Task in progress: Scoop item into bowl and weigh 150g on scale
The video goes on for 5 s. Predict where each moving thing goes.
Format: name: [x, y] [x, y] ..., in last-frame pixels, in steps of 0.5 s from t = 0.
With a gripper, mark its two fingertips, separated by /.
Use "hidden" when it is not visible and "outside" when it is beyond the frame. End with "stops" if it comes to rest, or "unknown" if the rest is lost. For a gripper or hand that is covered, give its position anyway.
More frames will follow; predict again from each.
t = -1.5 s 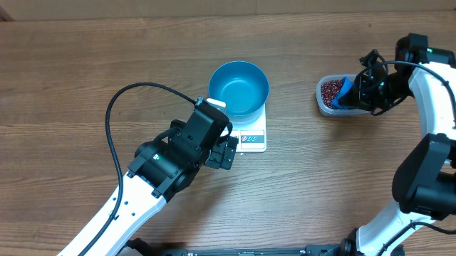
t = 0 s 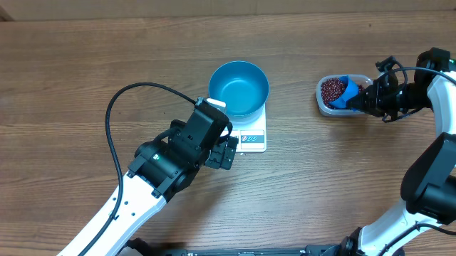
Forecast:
blue measuring scoop: [347, 95] [348, 93] [349, 91] [350, 90] [327, 82] [299, 73] [271, 65] [256, 72] [257, 75] stops
robot's right gripper: [348, 105]/[348, 105] [356, 105]/[357, 105] [361, 112]/[361, 112] [361, 106]/[361, 106] [359, 107]/[359, 107] [339, 98]/[339, 98] [288, 84]/[288, 84] [273, 86]/[273, 86] [268, 90]/[268, 90] stops

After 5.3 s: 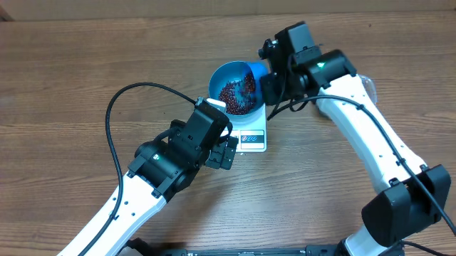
blue measuring scoop: [256, 78] [252, 75] [246, 77] hidden hidden [325, 50] [347, 65] [353, 86] [353, 96] [347, 98] [340, 97]
robot's right gripper: [267, 91]/[267, 91] [264, 90]/[264, 90] [258, 89]/[259, 89] [262, 89]/[262, 89] [263, 89]/[263, 89] [313, 73]/[313, 73] [353, 86]/[353, 86] [354, 98]/[355, 98] [351, 99]/[351, 99] [340, 102]/[340, 102] [330, 103]/[331, 103]

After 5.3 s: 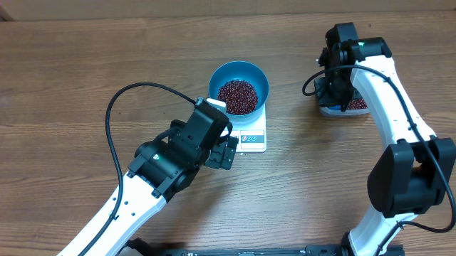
blue measuring scoop: [337, 97] [338, 96] [340, 95] [341, 95] [344, 95] [347, 94] [357, 93] [355, 87] [314, 73] [261, 61] [253, 71]
robot's right gripper: [329, 103]/[329, 103] [336, 103]/[336, 103] [338, 101]/[339, 101] [345, 100]/[345, 100] [352, 102]/[352, 102] [357, 102]/[357, 102] [373, 103]/[373, 103] [372, 99]/[372, 99] [338, 86]/[338, 86] [280, 74]/[280, 74] [273, 79]/[273, 79]

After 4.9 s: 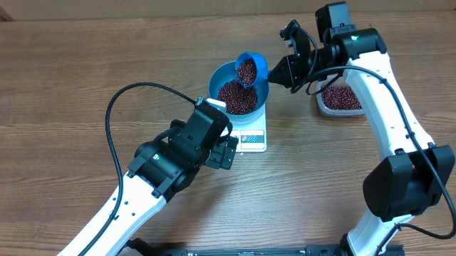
blue measuring scoop: [253, 70] [252, 72] [252, 74] [252, 74] [252, 72] [252, 73] [252, 75] [252, 80] [255, 75] stops
robot's right gripper: [272, 78]/[272, 78] [274, 81]/[274, 81] [273, 82]/[273, 82] [269, 80]/[269, 80] [271, 79]/[271, 79] [267, 84]/[267, 84] [268, 85]/[268, 85] stops

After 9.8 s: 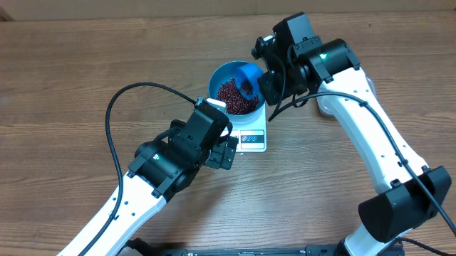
blue measuring scoop: [250, 80] [248, 79] [247, 78] [248, 77] [248, 78] [245, 84] [255, 78] [258, 73] [255, 75] [343, 64] hidden
robot's right gripper: [265, 90]/[265, 90] [265, 88]/[266, 88] [260, 89]/[260, 89] [262, 88]/[262, 88] [262, 90]/[262, 90] [261, 94]/[261, 94] [262, 93]/[262, 93] [282, 79]/[282, 79] [278, 82]/[278, 82] [360, 78]/[360, 78] [373, 91]/[373, 91]

